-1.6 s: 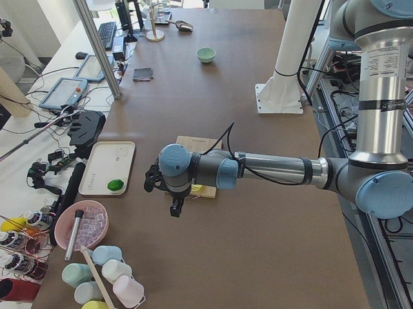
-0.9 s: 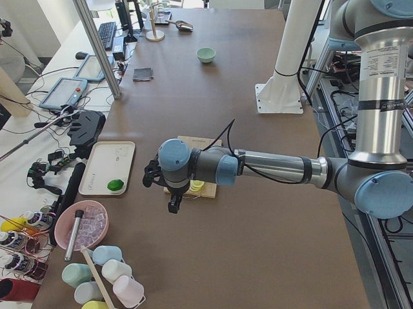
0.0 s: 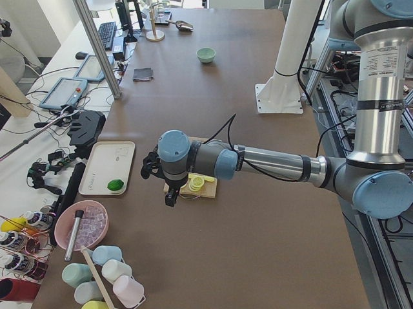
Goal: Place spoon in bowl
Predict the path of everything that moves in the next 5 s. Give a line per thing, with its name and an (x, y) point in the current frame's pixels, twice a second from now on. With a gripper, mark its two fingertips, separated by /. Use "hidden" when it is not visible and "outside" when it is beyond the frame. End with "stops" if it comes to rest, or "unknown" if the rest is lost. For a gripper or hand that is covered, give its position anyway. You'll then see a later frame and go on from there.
white spoon: hidden hidden hidden hidden (197, 154) (197, 154) (197, 154) (197, 154) (197, 154) (199, 138) (203, 113)
light green bowl: (206, 55) (206, 55) (206, 55) (206, 55) (206, 55) (206, 56) (205, 57) (207, 64) (210, 77) (211, 84) (211, 87)
robot's left gripper: (173, 201)/(181, 180) (173, 196)/(182, 175) (173, 184)/(180, 164) (177, 165)/(182, 148) (180, 158)/(185, 143) (184, 157)/(189, 143) (186, 160)/(191, 147) (187, 160)/(191, 150) (191, 158)/(193, 152) (191, 150)/(192, 148) (194, 108)/(195, 106)
robot's right gripper: (203, 6)/(200, 0) (203, 6)/(200, 1) (201, 14)/(199, 9) (201, 31)/(200, 26) (202, 45)/(201, 39) (204, 51)/(204, 47) (206, 52)/(206, 51) (203, 56)/(203, 56) (209, 71)/(209, 70) (211, 80)/(211, 80) (208, 84)/(209, 83)

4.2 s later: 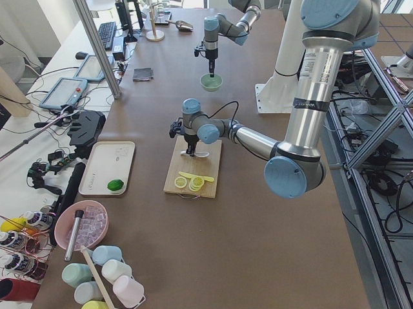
white spoon: (197, 154) (201, 128) (204, 102) (207, 84) hidden hidden (205, 91) stops
light green bowl: (211, 82) (211, 85) (211, 88) (210, 91) hidden hidden (210, 91) stops
robot's left gripper: (192, 157)/(193, 153) (189, 135)/(190, 133) (200, 96)/(200, 94) (207, 87)/(207, 82) (194, 104)/(197, 91) (165, 138)/(173, 125) (149, 178)/(161, 163) (164, 203)/(175, 184) (166, 207)/(176, 187) stops
robot's right gripper: (210, 76)/(210, 75) (211, 82)/(211, 82) (204, 79)/(204, 76) (195, 47)/(196, 44) (193, 35)/(194, 32) (189, 24)/(188, 19) (191, 13)/(189, 7) (193, 8)/(191, 3) (195, 8)/(193, 2) (197, 9)/(195, 3) (198, 8)/(197, 2)

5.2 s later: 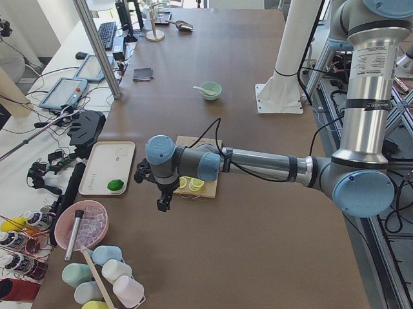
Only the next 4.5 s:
robot's left gripper: (167, 208)/(177, 188) (172, 210)/(180, 189) stops

